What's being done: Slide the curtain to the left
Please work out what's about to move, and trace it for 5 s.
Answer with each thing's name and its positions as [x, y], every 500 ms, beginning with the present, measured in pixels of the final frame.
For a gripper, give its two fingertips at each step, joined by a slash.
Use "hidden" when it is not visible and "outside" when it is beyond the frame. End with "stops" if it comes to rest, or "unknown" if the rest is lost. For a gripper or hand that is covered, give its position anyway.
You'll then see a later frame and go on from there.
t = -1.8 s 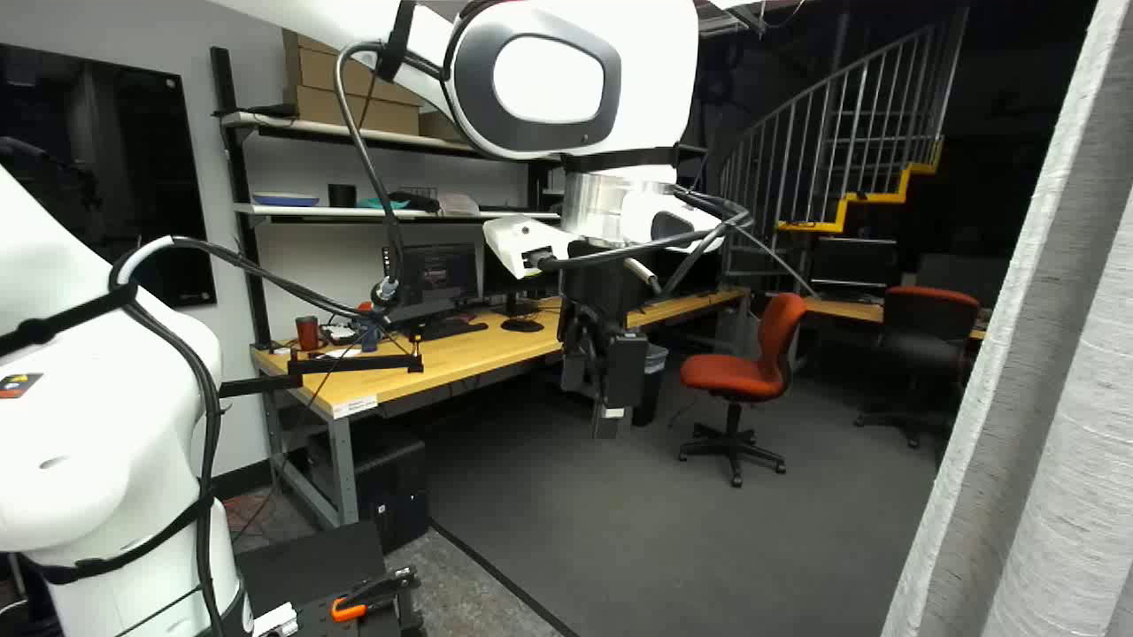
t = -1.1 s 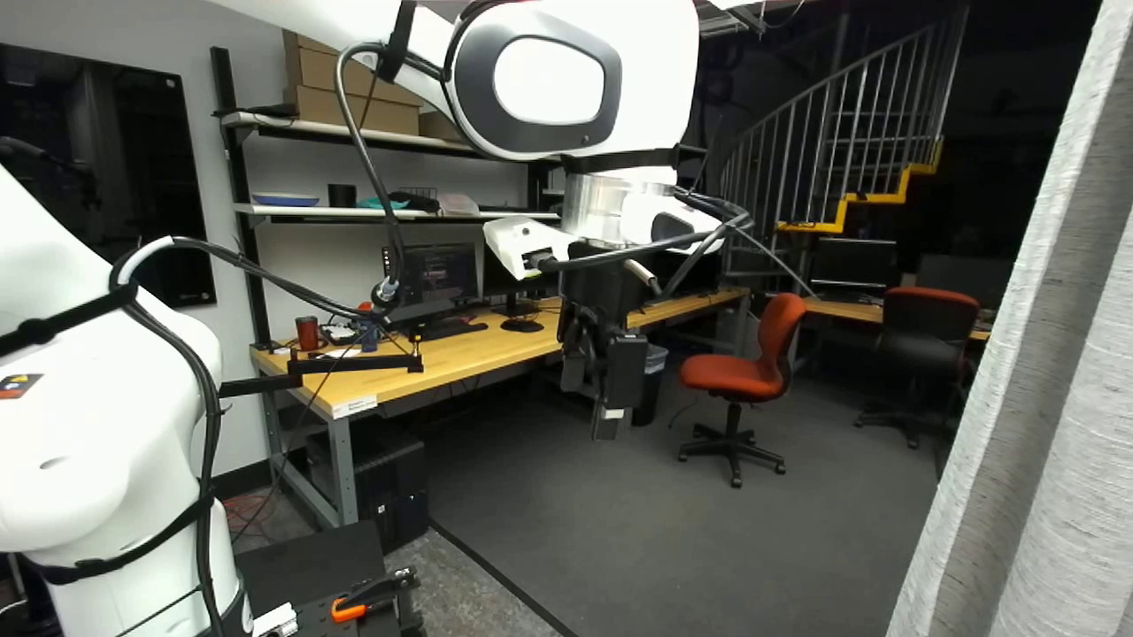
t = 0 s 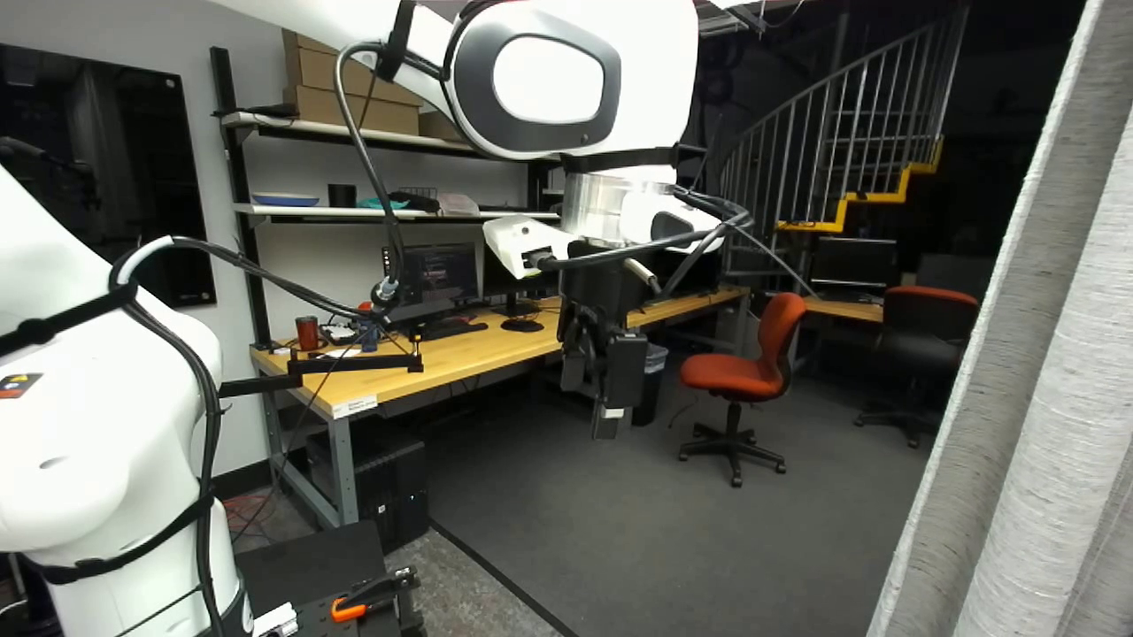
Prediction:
black robot gripper: [605, 437]/[570, 389] [605, 437]/[570, 389] [605, 437]/[570, 389] [627, 431]/[588, 385] [703, 411]/[650, 370] [821, 384]/[747, 348] [923, 377]/[831, 343] [980, 363]/[877, 335] [1021, 347]/[909, 326] [1050, 335]/[938, 318] [1016, 333]/[960, 323]

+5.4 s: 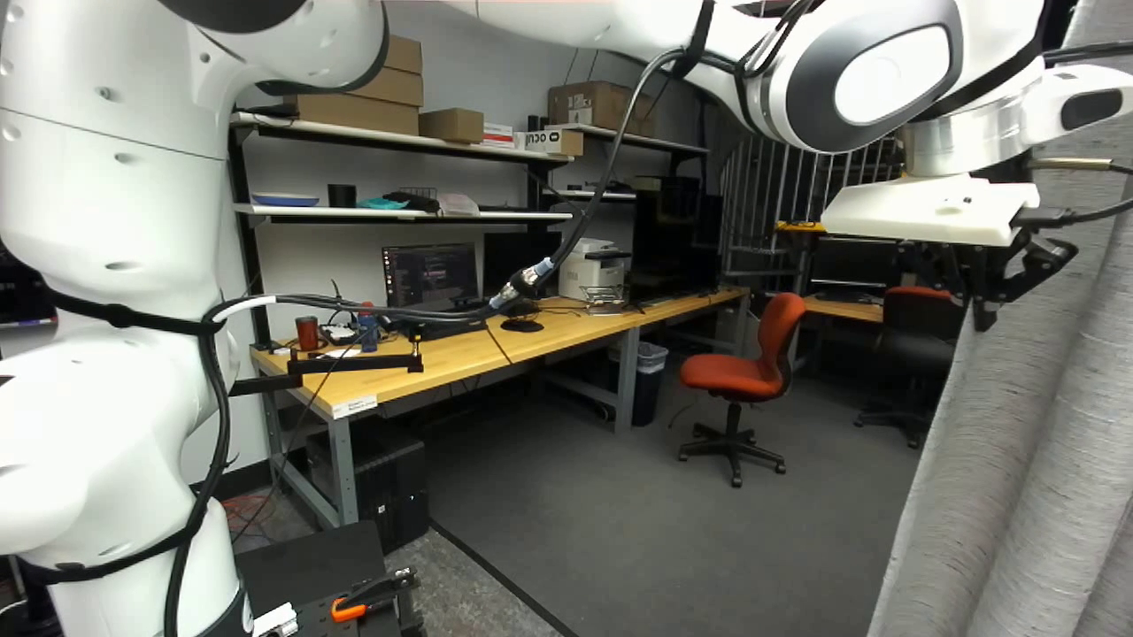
grey curtain: [1034, 380] [999, 361] [963, 340] [929, 336] [899, 327] [873, 322] [859, 321] [851, 318] [841, 318] [830, 316] [820, 313]
black robot gripper: [986, 329]/[977, 327] [906, 311]/[900, 309] [821, 292]/[816, 290] [758, 272]/[753, 271] [683, 269]/[678, 267] [632, 260]/[627, 258] [606, 253]/[602, 251] [587, 251]/[583, 250] [566, 243]/[563, 243] [550, 242]/[547, 242] [531, 250]/[528, 250]

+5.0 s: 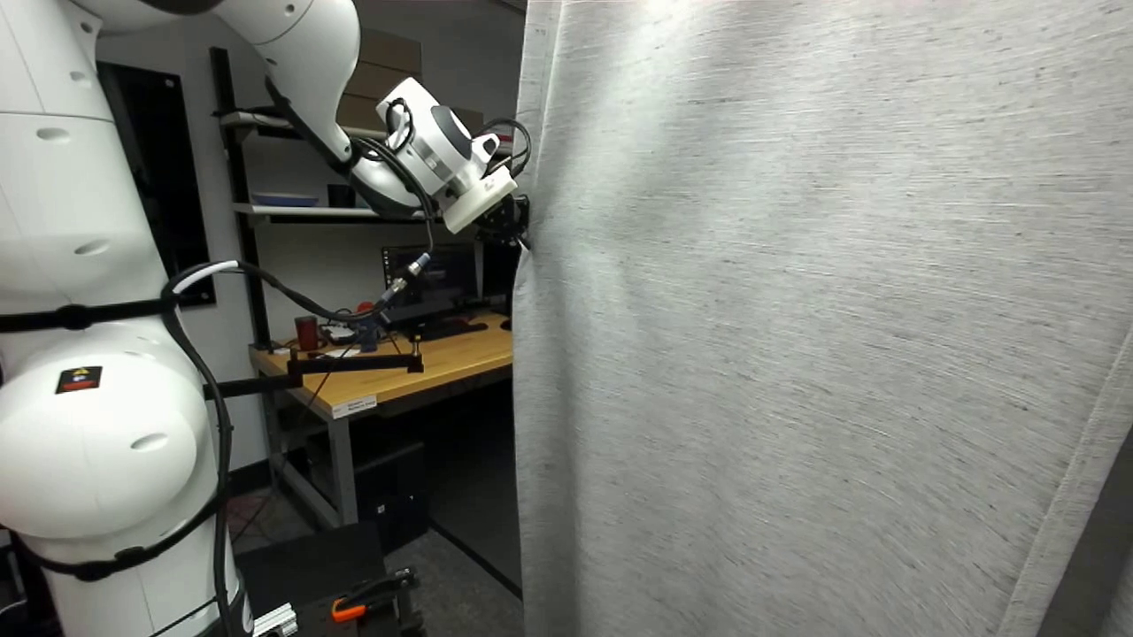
grey curtain: [820, 313] [819, 315] [818, 316] [821, 318] [826, 321] [841, 322] [864, 319] [863, 320] [855, 321] stops
black robot gripper: [531, 250]/[528, 250] [530, 250]/[526, 250] [528, 251]/[525, 251] [519, 272]/[508, 275] [504, 306]/[480, 314] [488, 347]/[456, 360] [496, 360]/[453, 376] [503, 361]/[459, 377] stops

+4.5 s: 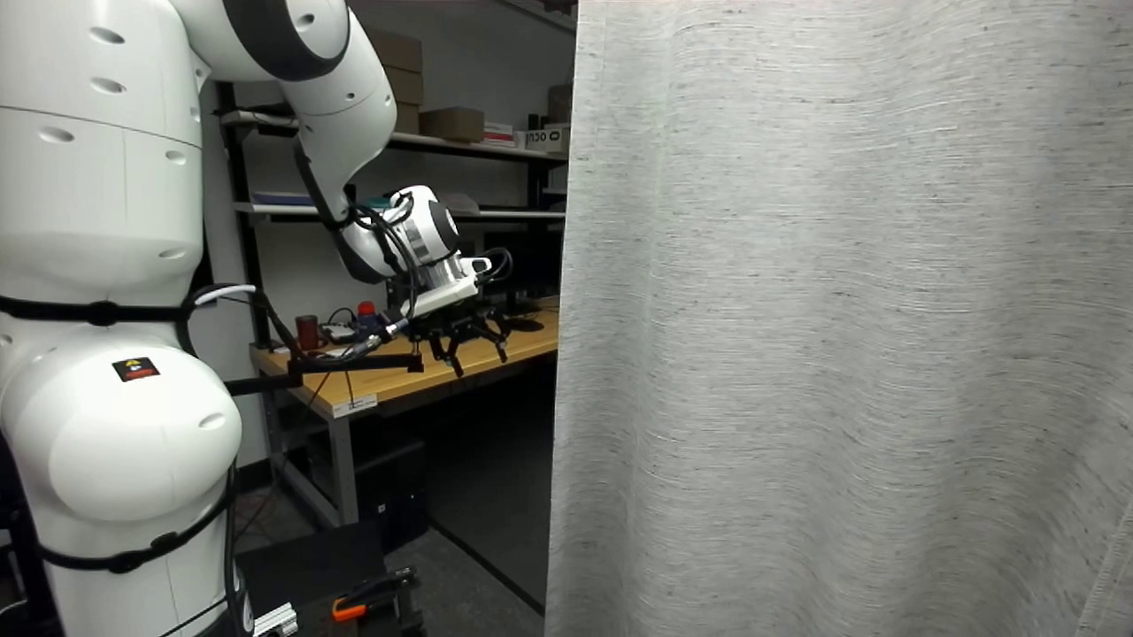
black robot gripper: [505, 361]/[460, 377] [505, 362]/[466, 375] [521, 351]/[482, 361] [542, 337]/[500, 343] [562, 335]/[520, 335] [578, 333]/[538, 329] [580, 335]/[541, 328] [576, 343]/[539, 334] [567, 358]/[530, 350] [561, 367]/[525, 359] [564, 347]/[528, 342]

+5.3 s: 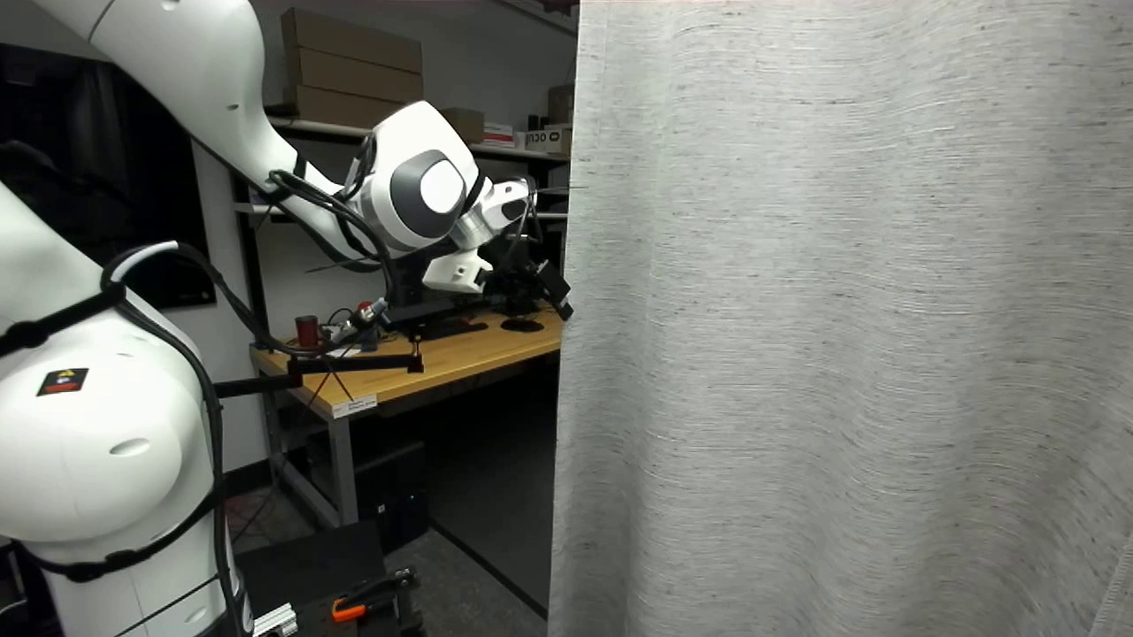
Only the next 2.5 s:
black robot gripper: [568, 318]/[531, 315] [574, 280]/[537, 280] [580, 242]/[543, 246] [579, 228]/[541, 235] [535, 244]/[506, 250] [531, 262]/[503, 268]

